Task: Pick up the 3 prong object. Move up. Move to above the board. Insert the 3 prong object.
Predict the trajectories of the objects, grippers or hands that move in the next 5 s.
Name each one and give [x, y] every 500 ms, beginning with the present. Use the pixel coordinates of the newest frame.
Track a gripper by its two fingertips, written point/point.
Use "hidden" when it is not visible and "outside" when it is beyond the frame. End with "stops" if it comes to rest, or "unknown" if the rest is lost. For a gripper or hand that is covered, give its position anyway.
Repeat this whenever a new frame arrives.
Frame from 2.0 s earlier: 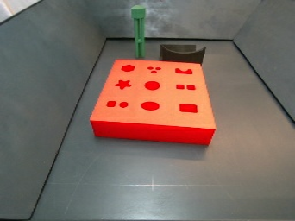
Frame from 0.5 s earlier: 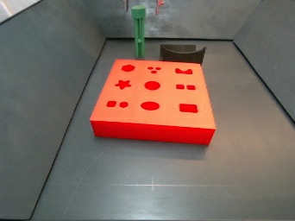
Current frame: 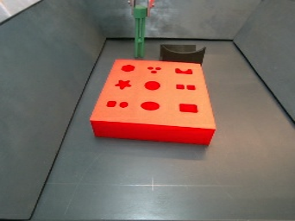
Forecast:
green three-prong peg: [140, 31] [139, 30] [141, 31] [142, 19] [152, 6] [160, 1] hidden [152, 2] [145, 7] [140, 14] [150, 6]
gripper: [148, 16]/[136, 15] [148, 15]/[136, 14] [149, 16]/[137, 15] [150, 0]/outside outside outside outside outside outside outside outside

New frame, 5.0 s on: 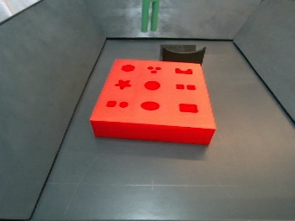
green three-prong peg: [150, 6] [148, 5] [149, 7] [150, 10] [151, 13] [158, 19] [162, 25] [160, 30] [159, 33] [158, 35] [157, 38]
gripper: outside outside outside outside outside outside [169, 1]/outside [167, 10]/[167, 5] [166, 16]/[166, 11] [165, 18]/[165, 13] [163, 21]/[163, 16]

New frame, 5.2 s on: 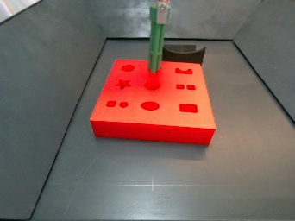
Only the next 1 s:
green three-prong peg: [157, 39] [159, 47] [159, 52]
gripper: [163, 23]/[163, 17] [168, 32]/[168, 26] [166, 37]/[166, 31]

